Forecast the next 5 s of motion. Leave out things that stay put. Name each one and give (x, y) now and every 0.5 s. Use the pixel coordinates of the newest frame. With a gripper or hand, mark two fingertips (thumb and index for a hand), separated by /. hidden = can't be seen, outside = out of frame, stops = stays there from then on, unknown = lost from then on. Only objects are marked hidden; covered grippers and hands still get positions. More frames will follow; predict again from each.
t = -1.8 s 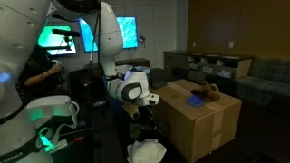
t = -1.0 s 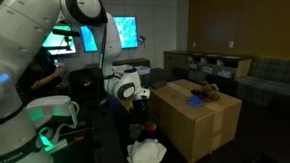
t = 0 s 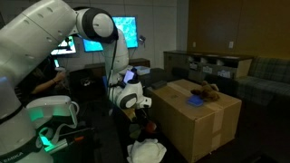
red plush radish with green leaves: (143, 129) (144, 130) (146, 131) (147, 132) (147, 131) (146, 130) (140, 124) (138, 112) (147, 93) (156, 82) (165, 80)
operator's hand: (61, 72)/(66, 73) (62, 72)/(66, 73) (62, 72)/(66, 73) (62, 72)/(66, 73) (60, 70)/(64, 71) (57, 65)/(61, 66) (51, 55)/(55, 57) (50, 48)/(54, 50) (58, 42)/(62, 44) (67, 40)/(71, 42) (76, 44)/(80, 45)
gripper: (145, 125)/(138, 118) (148, 126)/(141, 120) (150, 128)/(142, 122) (153, 130)/(146, 124) (153, 130)/(149, 127) (151, 128)/(150, 127) (145, 122)/(144, 121) (139, 112)/(138, 111) (148, 93)/(147, 92) (164, 76)/(162, 76) (171, 77)/(170, 77)

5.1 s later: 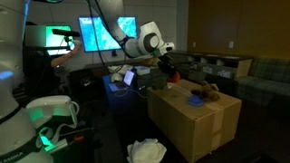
red plush radish with green leaves: (166, 80) (168, 83) (170, 86) (172, 89) stops
operator's hand: (77, 44)/(81, 45) (75, 43)/(79, 44) (74, 41)/(78, 43) (73, 40)/(76, 42) (73, 46)/(77, 47) (73, 48)/(77, 50) (74, 48)/(77, 50) (74, 48)/(77, 49) (74, 49)/(77, 50) (74, 51)/(78, 52) (75, 52)/(79, 53)
gripper: (172, 78)/(170, 78) (176, 85)/(174, 84) (180, 84)/(174, 83) (178, 77)/(169, 77) (169, 76)/(161, 75) (166, 81)/(158, 80) (164, 84)/(156, 82) (165, 84)/(157, 82) (164, 83)/(156, 81) (163, 85)/(155, 82) (164, 88)/(155, 85)

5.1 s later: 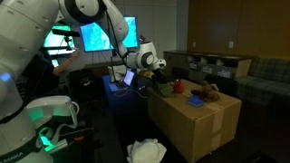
dark grey eraser block: (159, 85) (160, 85) (160, 84) (154, 80) (143, 81) (135, 91) (135, 99) (135, 108) (134, 116) (132, 122) (132, 122)
operator's hand: (75, 52)/(79, 53) (73, 51)/(77, 52) (70, 48)/(75, 50) (61, 41)/(66, 43) (50, 45)/(55, 47) (46, 50)/(50, 52) (51, 57)/(56, 59) (57, 64)/(61, 66) (59, 67)/(63, 69) (56, 65)/(61, 66) (41, 43)/(45, 44)
gripper: (164, 88)/(155, 85) (164, 88)/(157, 86) (163, 88)/(158, 86) (157, 83)/(152, 81) (146, 83)/(141, 82) (133, 93)/(129, 92) (131, 102)/(127, 101) (133, 111)/(129, 109) (134, 119)/(130, 117) (135, 121)/(129, 117) (134, 117)/(127, 112)

